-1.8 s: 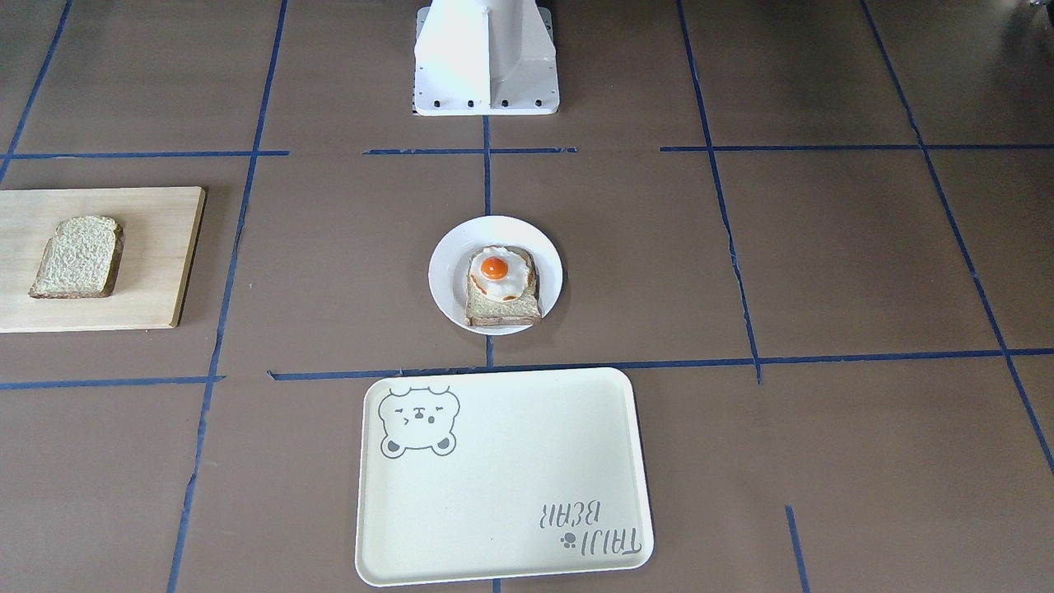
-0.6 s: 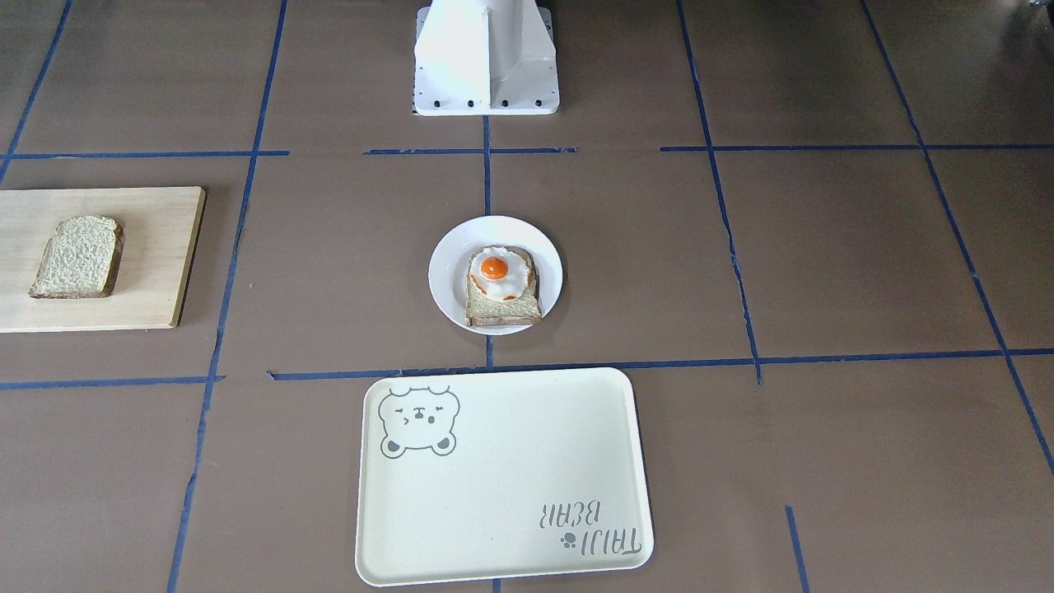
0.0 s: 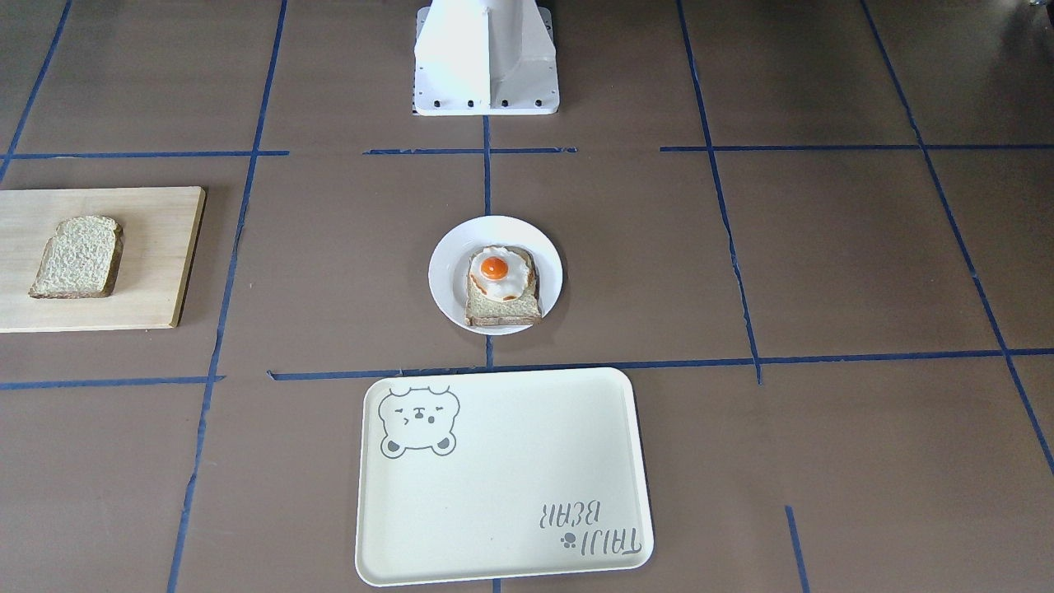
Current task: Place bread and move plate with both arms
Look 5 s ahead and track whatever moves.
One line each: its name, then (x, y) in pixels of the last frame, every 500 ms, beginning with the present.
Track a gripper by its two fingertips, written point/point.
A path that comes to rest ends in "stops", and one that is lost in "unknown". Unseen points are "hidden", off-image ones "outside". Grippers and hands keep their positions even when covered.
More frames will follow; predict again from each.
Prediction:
plain bread slice: (77, 257) (77, 257) (77, 257) (77, 257) (77, 257) (77, 257) (75, 258) (74, 258) (76, 260) (83, 264) (218, 262)
robot's right gripper: outside outside outside (25, 256)/outside (54, 255)/(6, 255) (64, 257)/(33, 257) (64, 257)/(42, 257) (52, 257)/(50, 257) (53, 258)/(52, 258) (48, 251)/(46, 251) (95, 264)/(94, 264)

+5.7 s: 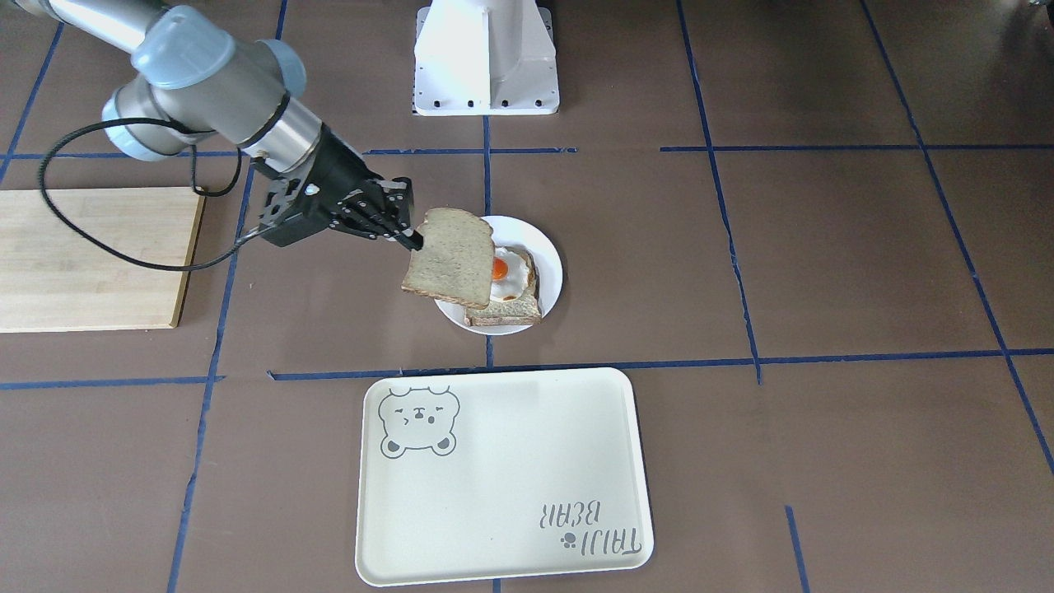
plain bread slice: (451, 257) (487, 254) (495, 258) stops
robot's left gripper: outside outside outside outside outside/(1043, 217) (981, 265)/(928, 257) (865, 276)/(821, 274) (739, 270)/(706, 270) (626, 249)/(600, 248) (579, 251)/(558, 249) (564, 251)/(548, 248)
robot's right gripper: (398, 249)/(397, 249) (466, 245)/(465, 246) (469, 258)/(466, 259) (468, 267)/(439, 275) (366, 306)/(310, 311) (183, 303)/(107, 308) outside outside outside outside outside

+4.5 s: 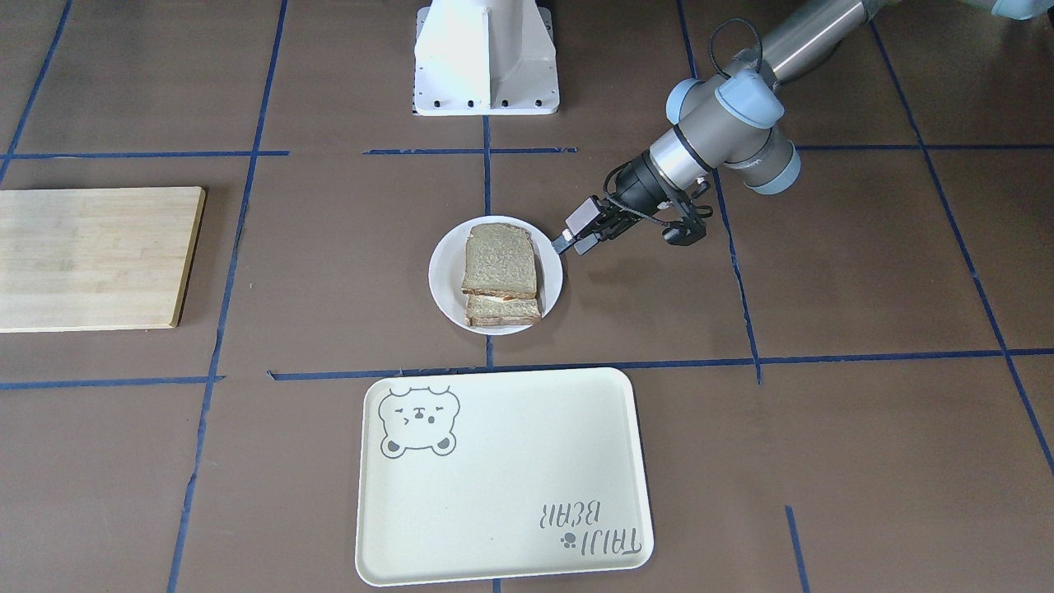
plain bread slice: (501, 262) (501, 262) (500, 262) (499, 263) (496, 265) (483, 280) (469, 295) (457, 314) (478, 416) (488, 440) (498, 459)
round white plate: (496, 275) (496, 275) (495, 275) (494, 275) (491, 276) (476, 289) (462, 301) (449, 317) (469, 417) (483, 444) (497, 465)
bread slice with fried egg: (502, 287) (502, 287) (502, 287) (500, 288) (498, 290) (485, 305) (473, 320) (462, 338) (484, 439) (496, 463) (507, 482)
robot's left gripper: (581, 251)/(560, 249) (565, 250)/(549, 248) (559, 259)/(543, 257) (552, 262)/(540, 262) (546, 266)/(538, 265) (539, 263)/(537, 263) (526, 252)/(525, 252) (504, 286)/(503, 286) (517, 369)/(516, 370) (531, 415)/(530, 415) (540, 423)/(538, 425)

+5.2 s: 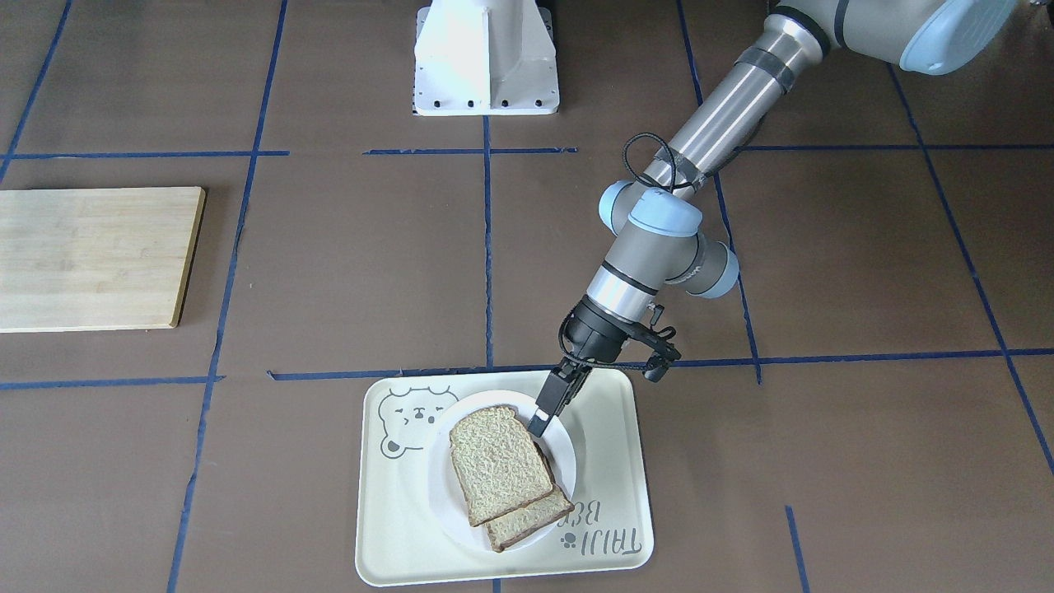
robot's left gripper: (546, 423)/(539, 429) (614, 401)/(587, 421) (741, 338)/(700, 356) (891, 273)/(832, 282) (1034, 248)/(965, 249) outside outside outside stops

